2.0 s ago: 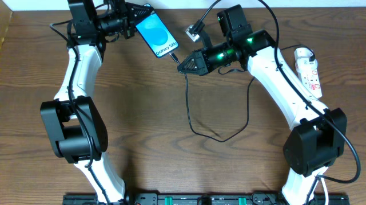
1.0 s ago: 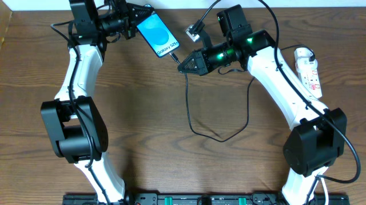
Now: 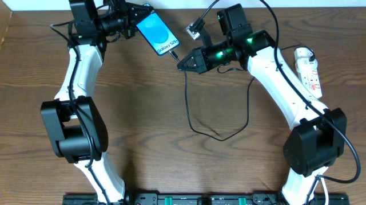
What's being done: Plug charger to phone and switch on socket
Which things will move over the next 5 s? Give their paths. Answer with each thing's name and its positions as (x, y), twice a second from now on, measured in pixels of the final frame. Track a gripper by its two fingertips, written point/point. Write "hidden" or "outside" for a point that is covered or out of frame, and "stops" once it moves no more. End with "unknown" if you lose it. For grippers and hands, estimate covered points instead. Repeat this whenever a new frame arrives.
blue-screen Galaxy phone: (157, 30) (157, 30) (158, 30) (159, 30) (161, 41) (166, 66) (179, 90) (185, 97) stops
black charging cable: (248, 96) (248, 96) (248, 96) (248, 96) (247, 99) (248, 107) (252, 113) (255, 115) stops
left gripper: (153, 9)/(152, 12) (154, 8)/(153, 12) (155, 8)/(154, 12) (156, 8)/(155, 11) (159, 19)/(158, 23) (169, 46)/(167, 48) (186, 71)/(184, 72) (194, 79)/(191, 81) (194, 81)/(191, 82) (194, 83)/(191, 84) (192, 81)/(188, 82)
right gripper: (177, 65)/(178, 68) (176, 64)/(177, 67) (175, 63)/(177, 65) (174, 62)/(176, 64) (180, 55)/(182, 58) (196, 51)/(197, 54) (204, 55)/(205, 58) (204, 59)/(206, 62) stops

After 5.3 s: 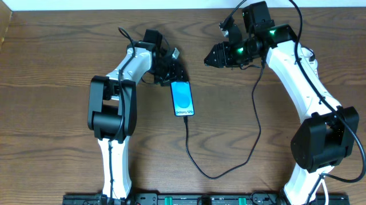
left gripper: (188, 79)/(185, 80) (185, 77)/(182, 78) (181, 76)/(178, 73) (173, 74)/(172, 59) (166, 67)/(165, 48) (166, 64)/(165, 43) stops
right gripper: (204, 61)/(205, 64) (205, 62)/(206, 65) (206, 62)/(207, 65) (212, 60)/(213, 63) (244, 54)/(246, 57) (298, 58)/(300, 61) (331, 63)/(333, 66) (333, 69)/(335, 72) (322, 69)/(324, 71) (315, 70)/(316, 72) (314, 70)/(316, 72)

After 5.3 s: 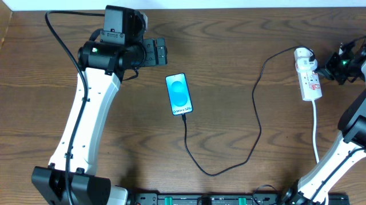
right gripper: (314, 71)/(316, 72) (313, 71)/(315, 72) (313, 71)/(315, 73) (312, 72)/(314, 73) (323, 69)/(325, 72) (334, 58)/(336, 64) (331, 43)/(334, 57) (302, 58)/(308, 77) (290, 62)/(298, 83) (290, 65)/(295, 90) (284, 81)/(297, 99)

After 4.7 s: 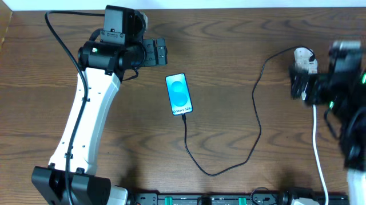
left gripper: (167, 62)/(165, 40) (167, 62)/(165, 40) (167, 62)/(165, 40) (167, 62)/(165, 40) (161, 61)/(143, 39) (156, 59)/(121, 38) (151, 63)/(104, 42) (149, 85)/(109, 71) (147, 108)/(113, 101) (144, 116)/(111, 112) (140, 115)/(106, 112)
right gripper: (290, 67)/(293, 96) (280, 89)/(299, 101) (270, 112)/(306, 107) (269, 114)/(304, 111) stops

